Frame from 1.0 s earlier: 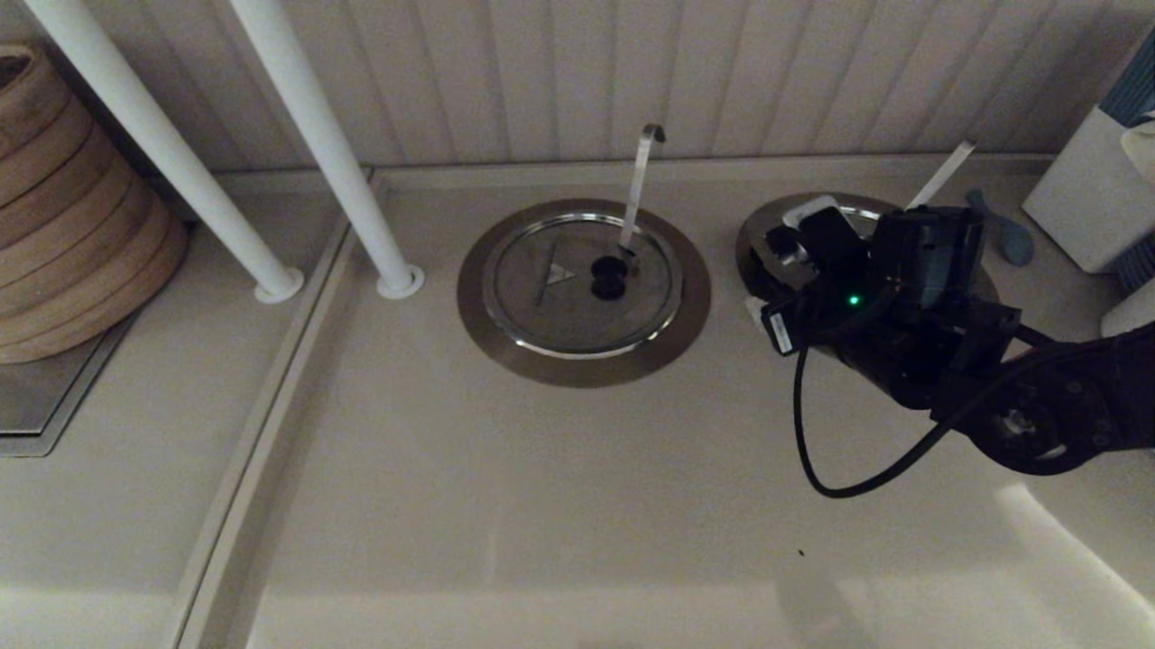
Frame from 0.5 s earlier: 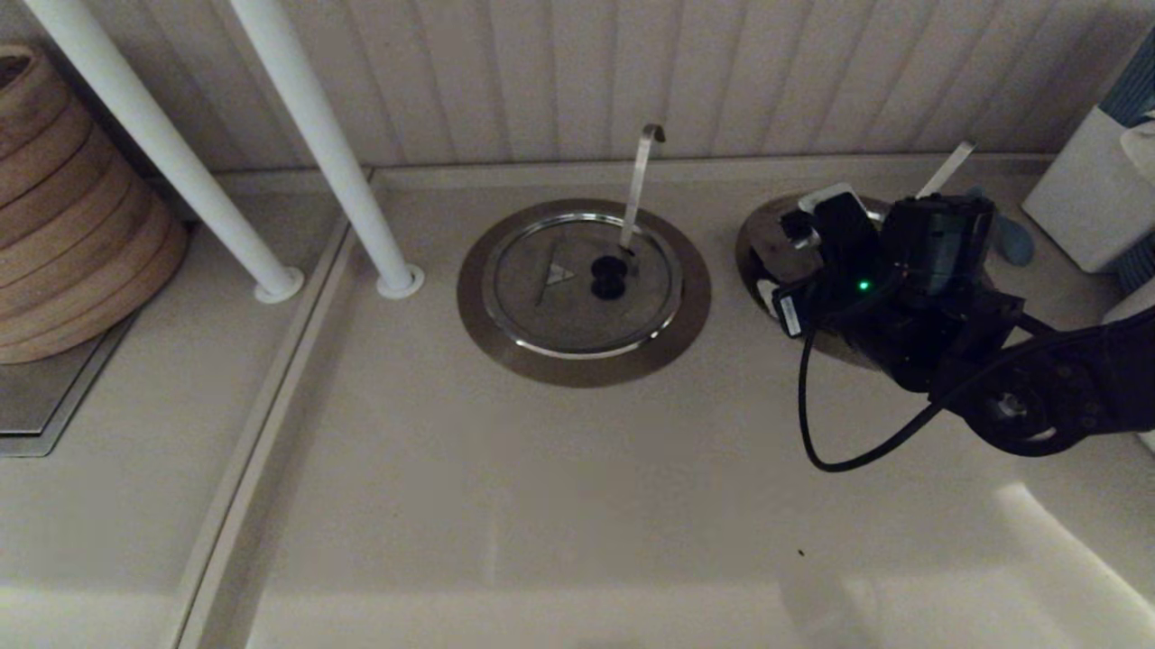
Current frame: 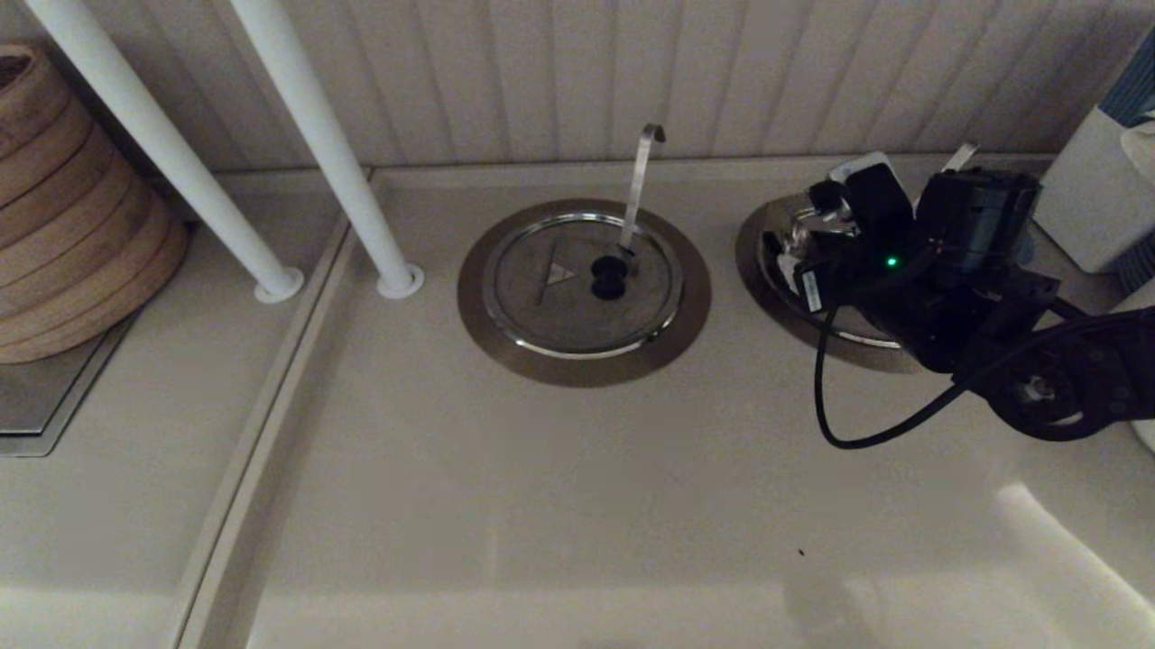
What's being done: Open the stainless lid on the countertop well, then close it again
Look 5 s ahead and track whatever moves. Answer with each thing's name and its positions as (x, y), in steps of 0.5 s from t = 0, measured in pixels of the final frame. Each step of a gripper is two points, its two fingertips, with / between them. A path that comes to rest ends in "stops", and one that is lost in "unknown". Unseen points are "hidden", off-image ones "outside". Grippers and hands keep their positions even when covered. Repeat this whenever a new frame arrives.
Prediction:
robot's right gripper: (789, 256)/(859, 230) (818, 234)/(892, 209) (846, 220)/(924, 198) (906, 199)/(991, 178) (939, 178)/(1031, 158) (970, 167)/(1069, 147) (1087, 170)/(1089, 169) outside outside outside outside

